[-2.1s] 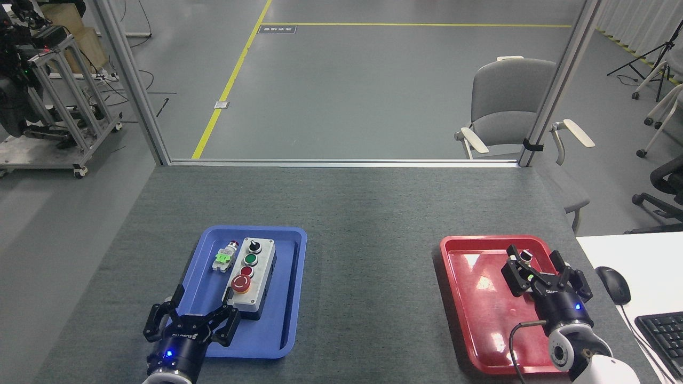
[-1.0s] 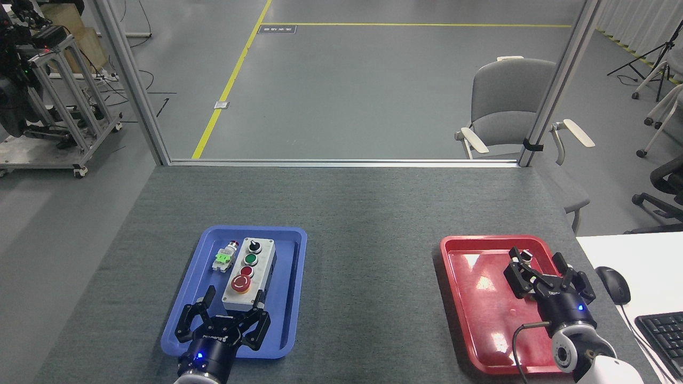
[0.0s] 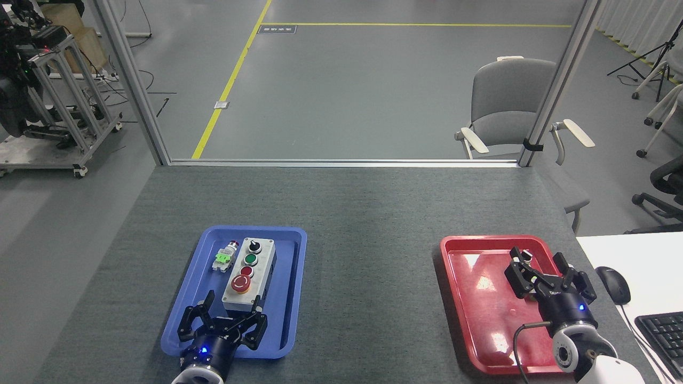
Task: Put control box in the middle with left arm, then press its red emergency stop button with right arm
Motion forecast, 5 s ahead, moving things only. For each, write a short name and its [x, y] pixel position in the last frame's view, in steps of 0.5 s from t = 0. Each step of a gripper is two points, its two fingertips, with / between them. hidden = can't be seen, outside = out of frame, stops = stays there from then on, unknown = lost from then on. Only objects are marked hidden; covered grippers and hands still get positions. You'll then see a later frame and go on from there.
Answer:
grey control box with buttons: [250, 277] [249, 277] [248, 276] [247, 273] [251, 273] [261, 270] [271, 266] [280, 258] [306, 242] [349, 248] [369, 278]
robot's left gripper: [212, 292]/[255, 295] [212, 293]/[254, 296] [216, 293]/[252, 295] [224, 291]/[249, 292] [239, 289]/[243, 289] [250, 282]/[250, 282] [265, 278]/[265, 278] [266, 271]/[266, 271] [296, 250]/[296, 250] [353, 264]/[353, 264] [361, 289]/[361, 289]

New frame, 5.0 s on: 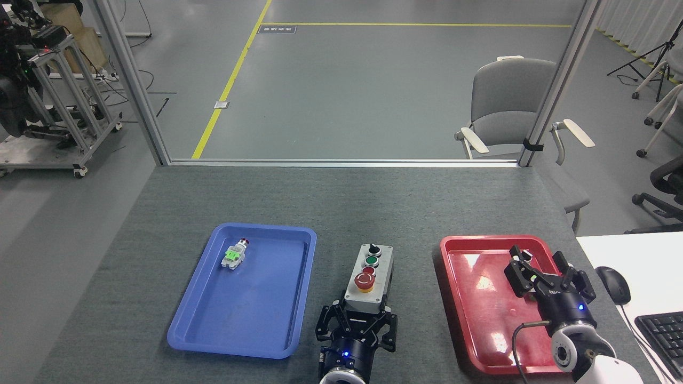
grey control box with buttons: [369, 279] [372, 290] [386, 294] [400, 292] stops
robot's left gripper: [360, 289]/[360, 289] [362, 300]/[362, 300] [374, 309]/[374, 309] [370, 296]/[409, 310] [353, 294]/[393, 305] [267, 260]/[309, 266] [183, 254]/[226, 251] [193, 248]/[234, 254] [176, 252]/[219, 257] [140, 260]/[189, 253] [194, 268]/[242, 262]
robot's right gripper: [554, 254]/[514, 249] [556, 254]/[516, 249] [557, 254]/[517, 249] [556, 253]/[517, 248] [547, 246]/[527, 244] [437, 237]/[437, 237] [374, 279]/[374, 279] [379, 282]/[379, 282] [379, 290]/[379, 290] [441, 227]/[406, 241] [530, 265]/[491, 262]

